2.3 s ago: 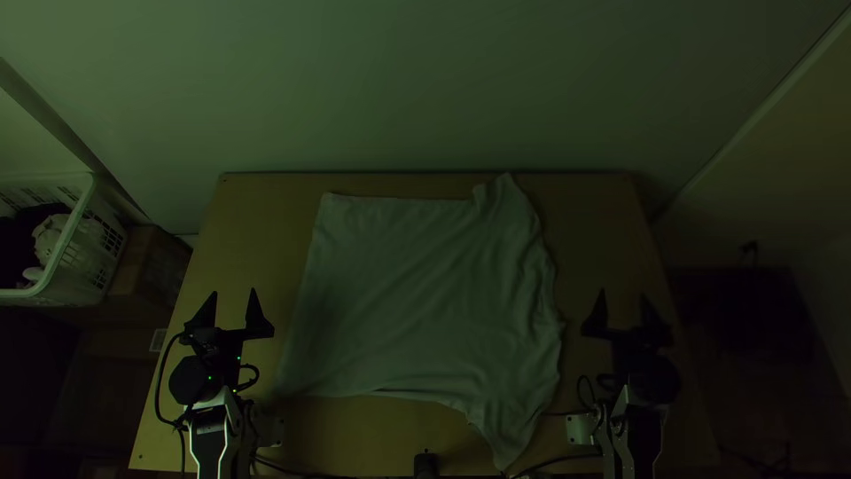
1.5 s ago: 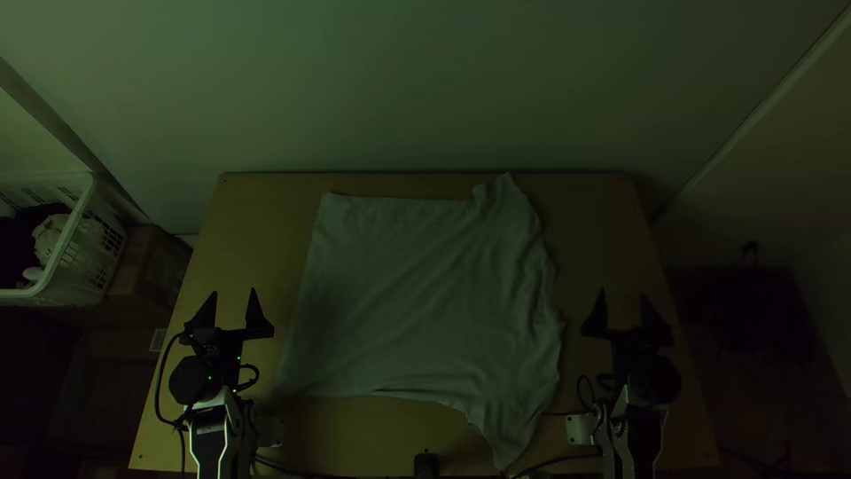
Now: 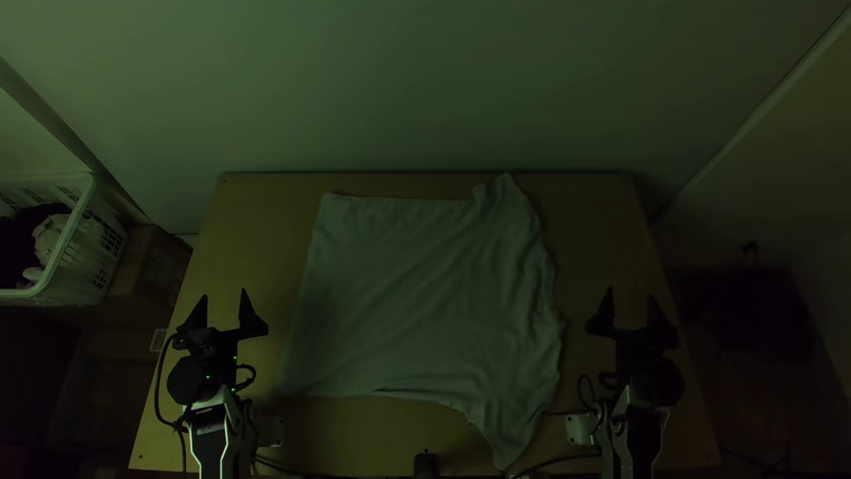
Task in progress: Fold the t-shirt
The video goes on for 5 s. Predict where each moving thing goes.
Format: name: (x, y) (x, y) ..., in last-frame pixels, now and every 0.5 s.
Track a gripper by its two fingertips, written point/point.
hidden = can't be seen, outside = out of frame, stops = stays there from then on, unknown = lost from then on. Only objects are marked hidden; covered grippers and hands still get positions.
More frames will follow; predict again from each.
robot's left gripper: (206, 295)/(249, 289) (191, 283)/(238, 277) (187, 230)/(237, 229) (222, 180)/(269, 184) (253, 155)/(294, 160) (279, 166)/(314, 167) (294, 182)/(325, 183) (302, 193)/(332, 194) (308, 200)/(337, 202) stops
robot's right gripper: (607, 285)/(650, 293) (626, 266)/(674, 273) (646, 208)/(697, 217) (634, 158)/(683, 165) (594, 140)/(637, 145) (559, 151)/(596, 156) (539, 170)/(574, 174) (538, 170)/(573, 175) (537, 178)/(570, 186) (529, 207)/(561, 214) (520, 203)/(550, 209)

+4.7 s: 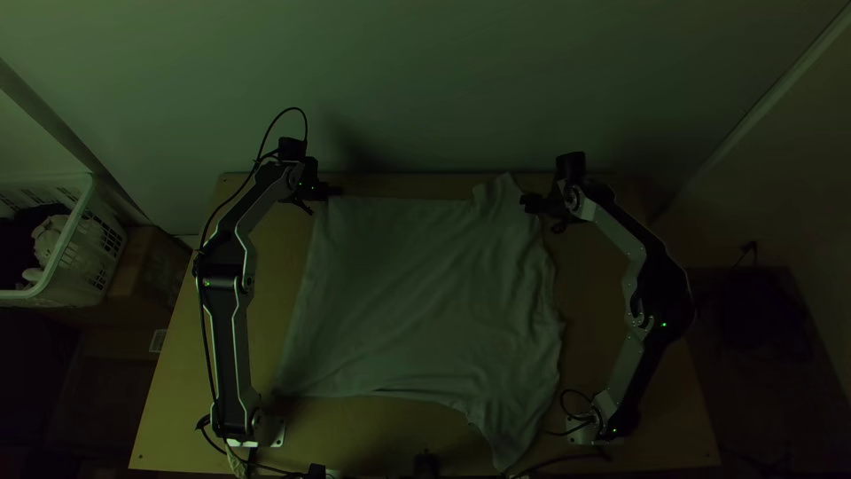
light grey t-shirt: (431, 306) (430, 306) (430, 305) (429, 305) (429, 306) (429, 313) (429, 319) stops
robot's left gripper: (311, 193)/(340, 195) (310, 194)/(339, 196) (306, 194)/(335, 196) (299, 186)/(328, 186) (294, 191)/(324, 191) (289, 208)/(320, 208) (291, 223)/(323, 222) (287, 241)/(319, 240) (285, 256)/(316, 255) (290, 267)/(321, 267) (281, 263)/(311, 262)
robot's right gripper: (526, 205)/(557, 212) (518, 205)/(548, 211) (519, 207)/(549, 213) (529, 202)/(560, 210) (535, 202)/(567, 210) (535, 219)/(568, 226) (535, 246)/(569, 251) (533, 268)/(568, 272) (533, 286)/(568, 289) (536, 290)/(571, 292) (551, 292)/(589, 297)

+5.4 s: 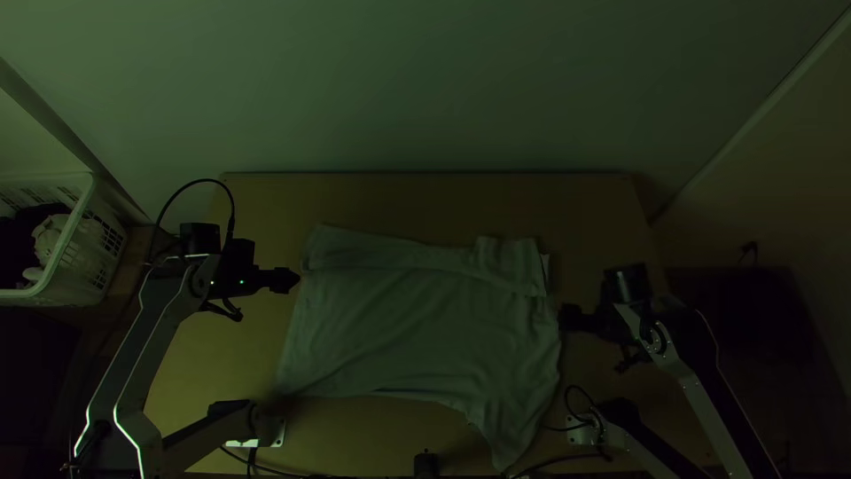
robot's left gripper: (269, 277)/(301, 278) (260, 315)/(294, 314) (257, 338)/(292, 336) (259, 342)/(293, 339) (261, 344)/(295, 340) (256, 354)/(292, 356) (245, 390)/(280, 402) (251, 388)/(284, 401) (258, 383)/(289, 399) (260, 383)/(290, 399) (257, 368)/(288, 382)
robot's right gripper: (558, 314)/(599, 321) (542, 356)/(579, 367) (532, 384)/(570, 393) (517, 397)/(555, 400) (517, 402)/(555, 401) (522, 402)/(559, 396) (522, 402)/(559, 396) (522, 402)/(559, 396) (522, 402)/(558, 396) (521, 400)/(558, 394) (525, 388)/(563, 383)

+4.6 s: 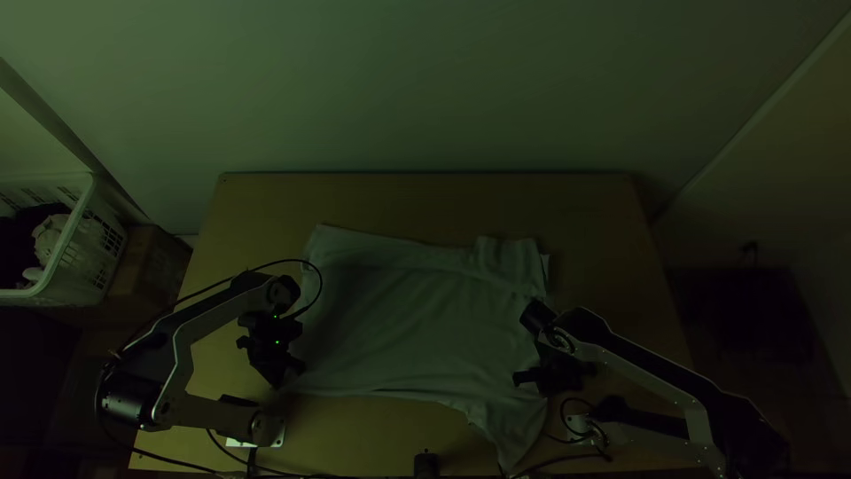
light grey t-shirt: (429, 326) (431, 325) (429, 319) (426, 306) (427, 297) (429, 288) (430, 280) stops
robot's left gripper: (259, 380)/(290, 395) (258, 361)/(289, 375) (261, 332)/(292, 346) (277, 309)/(277, 309) (288, 277)/(288, 277) (301, 253)/(301, 253) (315, 241)/(315, 241) (303, 240)/(327, 246) (301, 234)/(329, 238) (284, 225)/(310, 220) (281, 250)/(301, 241)
robot's right gripper: (523, 397)/(560, 391) (524, 383)/(562, 378) (530, 364)/(569, 361) (528, 336)/(568, 335) (531, 308)/(570, 309) (533, 278)/(571, 281) (533, 263)/(569, 268) (526, 254)/(561, 258) (526, 251)/(560, 255) (538, 237)/(574, 244) (557, 195)/(593, 207)

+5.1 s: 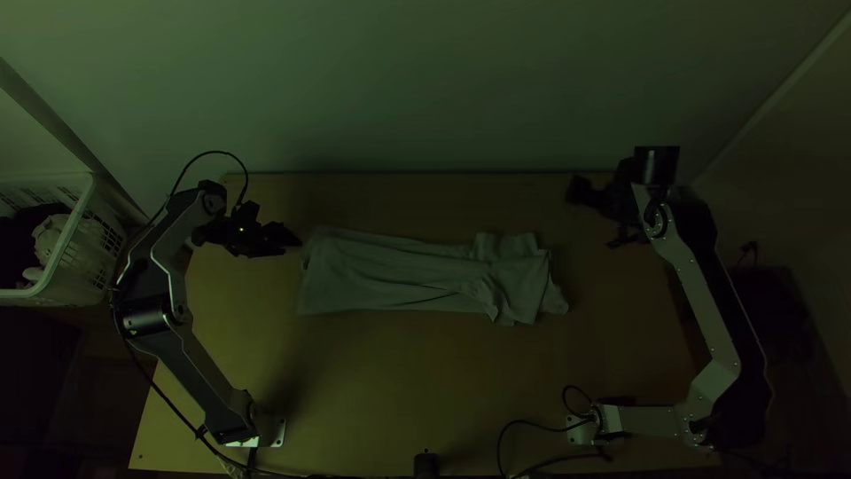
light grey t-shirt: (431, 275) (431, 275) (428, 275) (426, 275) (411, 275) (358, 274) (337, 272) (349, 269) (373, 267) (399, 269) (407, 271)
robot's left gripper: (282, 253)/(303, 245) (292, 262)/(312, 256) (321, 262)/(341, 258) (332, 262)/(355, 259) (305, 266)/(332, 262) (245, 271)/(273, 263) (221, 267)/(255, 260) (249, 230)/(287, 229) (309, 217)/(348, 223) (369, 235)/(406, 244) (407, 244)/(442, 256)
robot's right gripper: (563, 187)/(599, 200) (579, 181)/(616, 195) (584, 182)/(622, 197) (587, 187)/(625, 203) (587, 196)/(624, 212) (582, 202)/(618, 217) (582, 209)/(618, 224) (588, 215)/(624, 230) (602, 220)/(638, 238) (601, 239)/(637, 256) (589, 257)/(623, 273)

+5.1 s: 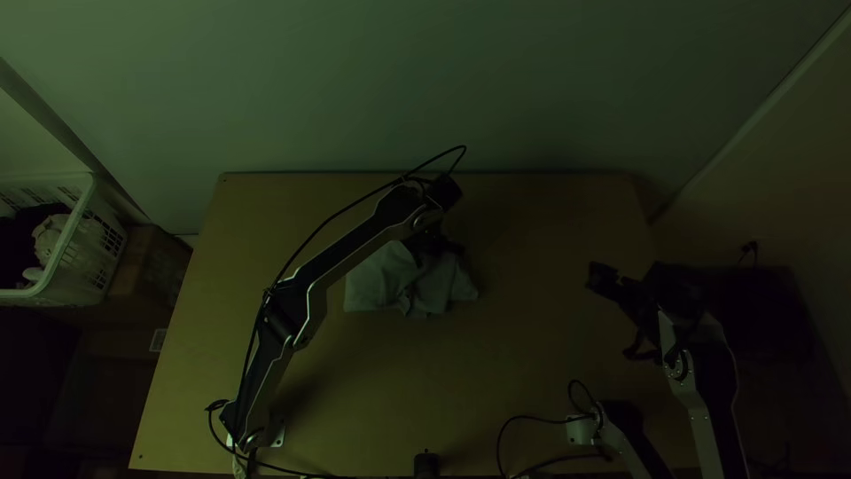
robot's left gripper: (415, 246)/(448, 258) (455, 255)/(488, 270) (437, 239)/(471, 253) (352, 189)/(392, 196) (261, 200)/(305, 201) (179, 214)/(229, 209) (158, 254)/(210, 245) (184, 284)/(231, 276) (208, 296)/(250, 288) (209, 295)/(251, 289) unknown
robot's right gripper: (588, 260)/(622, 276) (580, 268)/(613, 283) (580, 266)/(613, 280) (598, 237)/(639, 245) (645, 220)/(698, 222) (677, 242)/(737, 245) (673, 259)/(734, 261) (643, 266)/(697, 267) (606, 274)/(650, 276) (586, 286)/(624, 290) unknown

